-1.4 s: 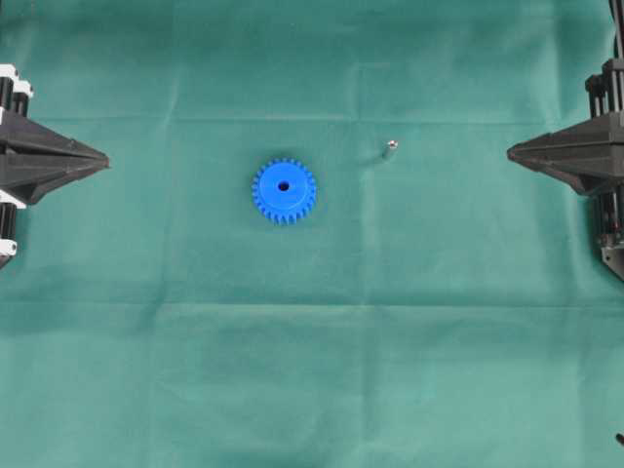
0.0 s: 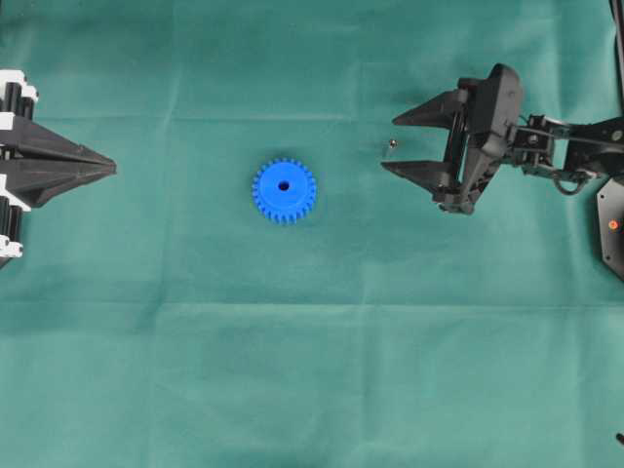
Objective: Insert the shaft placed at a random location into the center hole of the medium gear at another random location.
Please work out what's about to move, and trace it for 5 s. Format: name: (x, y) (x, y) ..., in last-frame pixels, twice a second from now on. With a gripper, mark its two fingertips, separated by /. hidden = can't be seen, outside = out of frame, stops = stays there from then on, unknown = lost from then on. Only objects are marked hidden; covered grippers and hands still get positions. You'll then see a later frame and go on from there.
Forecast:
small metal shaft: (390, 149) (390, 149) (390, 148) (391, 143) (392, 133) (370, 139) (319, 159) (283, 171) (279, 173) (280, 176) (283, 180)
robot's right gripper: (380, 166)/(391, 117) (378, 167)/(389, 123) (383, 147)/(385, 139) (383, 139)/(385, 131) (384, 126)/(386, 118) (371, 133)/(373, 124) (301, 162)/(302, 153) (270, 172)/(271, 163) (266, 173)/(266, 163) (269, 177)/(269, 168) (272, 180)/(273, 171)

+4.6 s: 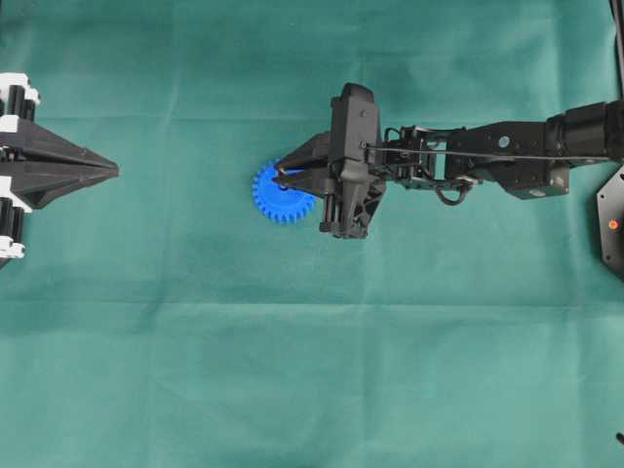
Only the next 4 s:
robot's right gripper: (270, 177)/(270, 168) (272, 181)/(273, 172) (274, 185)/(274, 177) (274, 186)/(274, 178) (270, 207)/(275, 157) (263, 197)/(269, 141) (272, 191)/(278, 132) (333, 193)/(338, 133) (388, 194)/(392, 133)

